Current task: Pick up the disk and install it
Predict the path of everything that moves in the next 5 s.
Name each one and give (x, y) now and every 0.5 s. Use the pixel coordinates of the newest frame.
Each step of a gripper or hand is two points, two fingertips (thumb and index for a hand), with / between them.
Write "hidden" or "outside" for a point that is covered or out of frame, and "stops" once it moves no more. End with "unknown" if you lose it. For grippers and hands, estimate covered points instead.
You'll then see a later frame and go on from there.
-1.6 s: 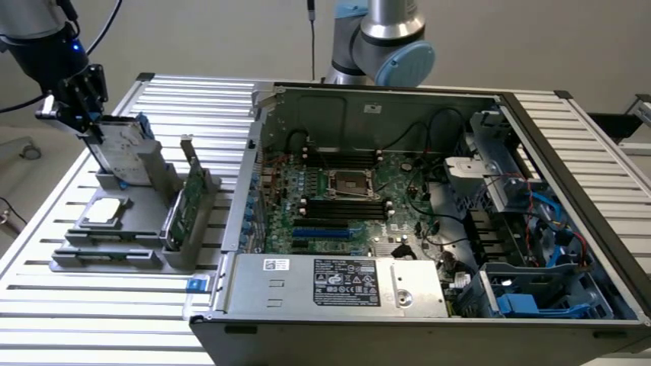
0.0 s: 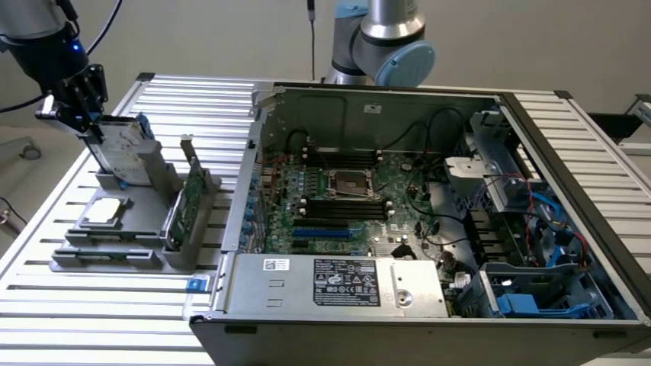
hard disk in blue caddy: (128, 154) (125, 149) (123, 144) (120, 139) (116, 130) (110, 119) (106, 107) (103, 93) (103, 79) (113, 64) (127, 59)
gripper: (103, 133)/(96, 142) (102, 131)/(95, 141) (99, 126)/(92, 135) (95, 118)/(88, 128) (89, 108)/(82, 118) (83, 96)/(75, 105) (76, 82)/(68, 91) (71, 68)/(62, 77) (74, 52)/(65, 60) (84, 36)/(75, 45) (97, 28)/(89, 37)

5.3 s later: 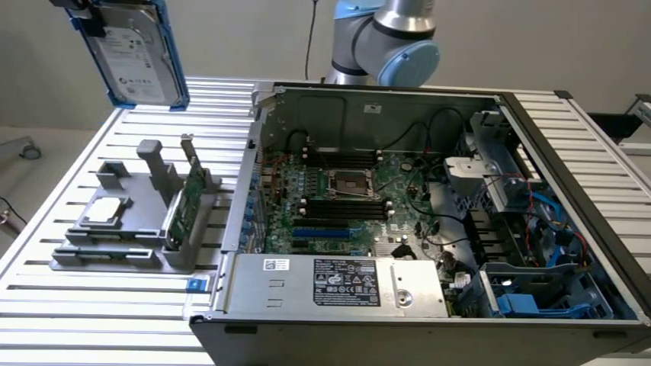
hard disk in blue caddy: (135, 56) (152, 55) (170, 53) (183, 49) (198, 46) (214, 45) (230, 44) (246, 47) (262, 51) (278, 55) (295, 59)
gripper: (107, 27)/(99, 36) (125, 28)/(118, 36) (142, 26)/(135, 34) (158, 21)/(151, 30) (174, 17)/(168, 25) (190, 12)/(185, 20) (206, 13)/(202, 21) (220, 17)/(216, 26) (234, 22)/(231, 31) (252, 26)/(249, 35) (270, 28)/(268, 38)

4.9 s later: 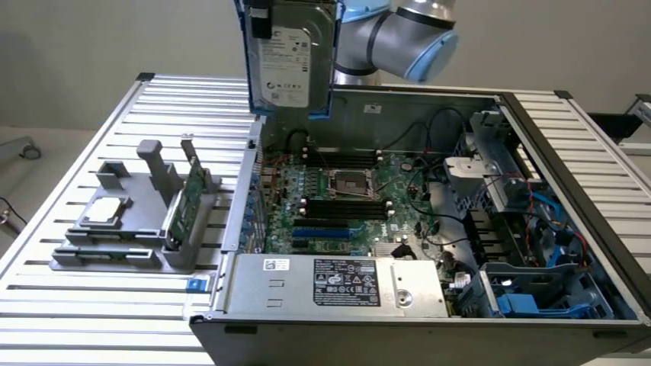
hard disk in blue caddy: (291, 58) (311, 61) (330, 65) (350, 68) (369, 71) (388, 79) (407, 84) (422, 93) (437, 103) (452, 113) (467, 124)
gripper: (267, 28)/(264, 37) (286, 31)/(284, 40) (305, 34)/(304, 43) (324, 38)/(324, 48) (345, 43)/(345, 53) (364, 49)/(365, 59) (381, 55)/(383, 66) (395, 63)/(398, 75) (410, 72)/(413, 84) (424, 81)/(429, 95) (439, 92)/(444, 106)

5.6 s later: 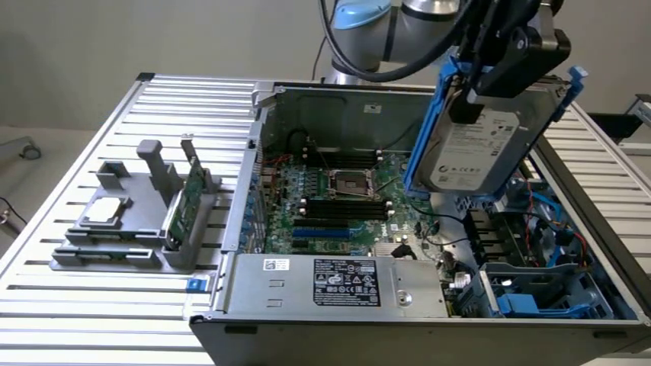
hard disk in blue caddy: (485, 136) (501, 149) (520, 161) (528, 167) (531, 169) (532, 169) (534, 169) (537, 170) (544, 174) stops
human hand: outside outside (580, 290)/(612, 260) (579, 270)/(600, 247) (577, 236)/(579, 225) outside outside outside outside outside outside
gripper: (456, 106)/(462, 121) (471, 118)/(478, 135) (488, 131)/(496, 149) (496, 136)/(505, 155) (496, 136)/(505, 155) (497, 136)/(506, 155) (498, 136)/(508, 155) (506, 139)/(516, 158) (511, 142)/(522, 161) stops

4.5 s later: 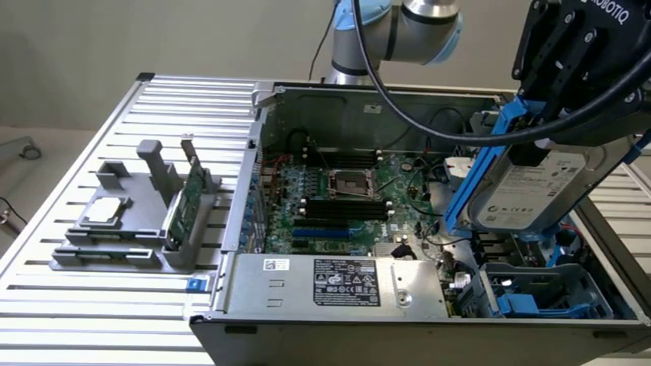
hard disk in blue caddy: (544, 174) (546, 178) (550, 186) (555, 197) (562, 204) (573, 212) (579, 220) (581, 229) (584, 232) stops
gripper: (512, 142)/(522, 161) (512, 142)/(522, 162) (518, 155)/(530, 176) (525, 165)/(536, 187) (532, 173)/(544, 194) (552, 179)/(565, 201) (558, 194)/(571, 216) (559, 199)/(573, 222) (564, 201)/(577, 224) stops

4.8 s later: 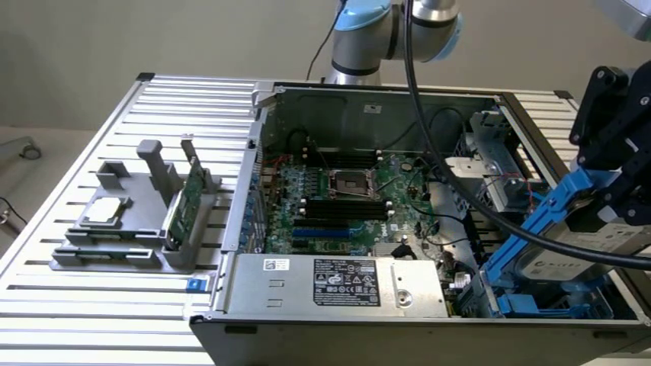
hard disk in blue caddy: (588, 235) (587, 237) (586, 239) (585, 242) (583, 244) (580, 247) (578, 250) (573, 255) (569, 260) (562, 270) (557, 276)
gripper: (566, 203)/(580, 226) (567, 205)/(580, 228) (567, 207)/(581, 230) (565, 209)/(579, 232) (565, 211)/(580, 234) (565, 212)/(579, 235) (561, 217)/(576, 239) (559, 221)/(573, 244) (556, 228)/(570, 251) (552, 230)/(570, 261) (549, 229)/(572, 267)

